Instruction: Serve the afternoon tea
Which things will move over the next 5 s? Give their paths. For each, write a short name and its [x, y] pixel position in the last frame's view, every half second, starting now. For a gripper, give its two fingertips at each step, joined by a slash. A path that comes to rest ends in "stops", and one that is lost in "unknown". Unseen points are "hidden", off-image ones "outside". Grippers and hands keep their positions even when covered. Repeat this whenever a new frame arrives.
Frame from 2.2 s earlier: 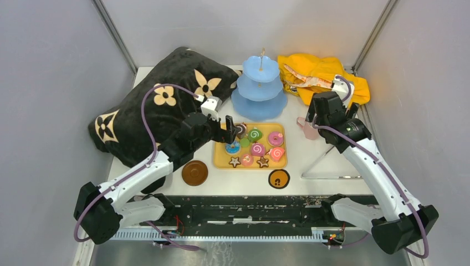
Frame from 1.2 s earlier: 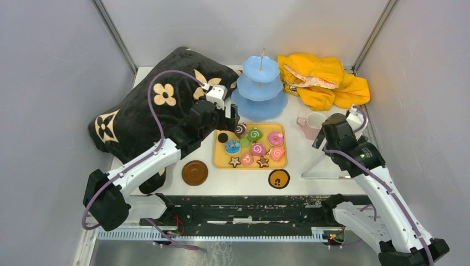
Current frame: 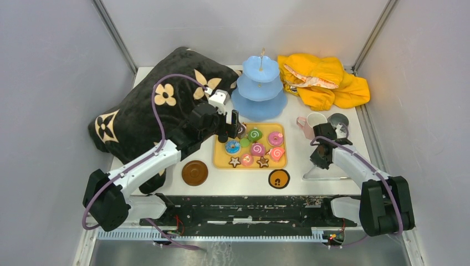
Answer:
metal tongs: [328, 166] [325, 162] [322, 158] [321, 156] [322, 156] [324, 156] [325, 157] [325, 157] [326, 156] [331, 153] [335, 151]
dark grey mug: [337, 123] [331, 118] [325, 113] [319, 110] stops
robot's right gripper: [316, 163]/[318, 164] [314, 164]/[314, 164] [308, 156]/[308, 156] [306, 158]/[317, 162] [318, 159]/[336, 171] [326, 168]/[332, 173] [325, 158]/[341, 170] [314, 157]/[330, 171] [312, 162]/[328, 175] [316, 156]/[333, 168] [326, 157]/[333, 163]

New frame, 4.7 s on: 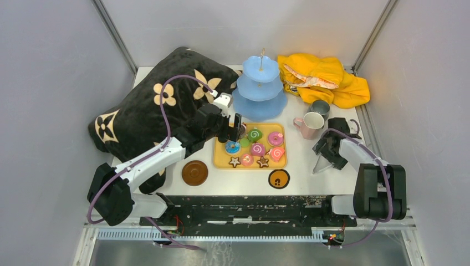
metal tongs: [333, 151] [336, 151] [341, 146] [322, 122] [282, 142] [299, 162] [298, 171] [296, 177] [290, 173] [287, 169] [288, 170]
robot's left gripper: [223, 123]/[242, 130] [223, 124]/[242, 131] [223, 123]/[242, 130] [218, 119]/[237, 125] [198, 111]/[218, 111] [198, 112]/[218, 112] [199, 113]/[220, 113] stops
robot's right gripper: [319, 154]/[334, 166] [330, 159]/[331, 160] [338, 151]/[338, 152] [317, 135]/[318, 135] [283, 153]/[285, 153] [302, 174]/[304, 174] [306, 186]/[309, 185] [299, 189]/[305, 187] [290, 184]/[298, 183] [286, 179]/[295, 178] [287, 178]/[294, 177]

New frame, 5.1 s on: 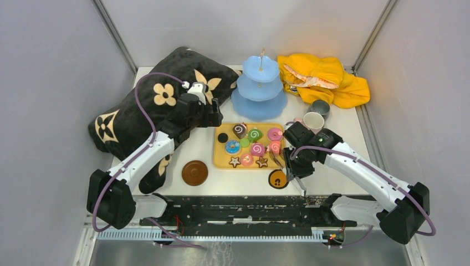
metal tongs: [289, 170] [290, 170] [289, 161] [286, 154] [287, 143] [293, 119] [296, 96] [292, 81] [286, 78] stops
coral swirl roll cake: [275, 148] [275, 153] [269, 149] [266, 139] [266, 124] [275, 92] [280, 68] [276, 57] [271, 58] stops
robot's right gripper: [288, 179]/[295, 178] [292, 179]/[299, 178] [292, 168]/[298, 166] [289, 160]/[296, 158] [287, 152]/[293, 150] [290, 129]/[297, 127] [298, 97]/[305, 96] [290, 86]/[297, 86] [285, 84]/[292, 84] stops

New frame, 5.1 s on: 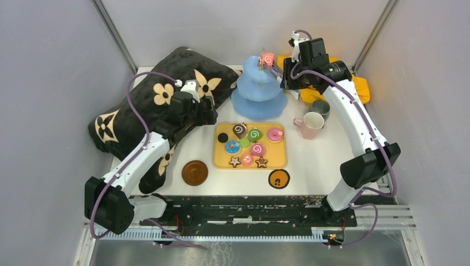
metal tongs: [283, 78] [284, 77] [292, 88] [299, 128] [297, 150] [294, 151] [290, 149] [288, 147] [288, 147] [290, 144] [290, 127]
pink donut: [275, 134] [275, 134] [275, 134] [275, 134] [275, 134] [274, 134] [273, 133] [273, 131] [273, 132] [272, 129] [269, 108]
robot's right gripper: [283, 85]/[289, 84] [283, 84]/[292, 83] [295, 93]/[298, 92] [300, 139]/[303, 138] [297, 156]/[303, 156] [294, 157]/[301, 157] [289, 155]/[297, 155] [286, 153]/[295, 153] [288, 154]/[295, 153] [291, 152]/[298, 151] [293, 137]/[300, 136]

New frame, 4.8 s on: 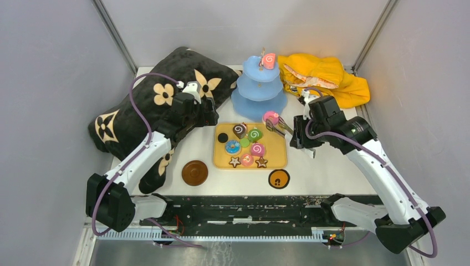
metal tongs: [292, 135] [288, 115] [272, 90] [267, 85] [264, 82] [264, 82] [265, 83] [266, 84] [269, 99] [276, 126] [302, 148]
pink donut: [271, 118] [267, 93] [253, 68] [253, 63] [253, 62] [253, 63] stops
robot's right gripper: [292, 143]/[299, 142] [288, 123]/[296, 122] [273, 98]/[280, 98] [267, 93]/[274, 94] [264, 89]/[271, 90] [263, 89]/[270, 90] [262, 89]/[271, 90] [264, 87]/[274, 89] [269, 97]/[274, 98] [280, 130]/[283, 129] [302, 153]/[306, 153]

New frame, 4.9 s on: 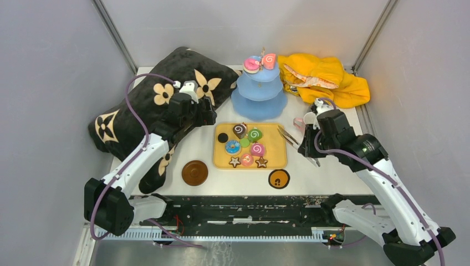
metal tongs: [300, 146] [308, 155] [312, 151] [318, 152] [308, 150] [300, 149] stops
pink mug: [310, 125] [311, 125] [317, 124] [326, 125] [331, 126] stops
robot's right gripper: [300, 149]/[304, 149] [307, 157]/[310, 158] [307, 150]/[311, 151] [320, 156]/[324, 158] [306, 158]/[310, 158] [299, 152]/[303, 153] [296, 155]/[309, 158] [295, 143]/[316, 147] [293, 150]/[313, 154] [293, 152]/[308, 155] [293, 151]/[307, 155]

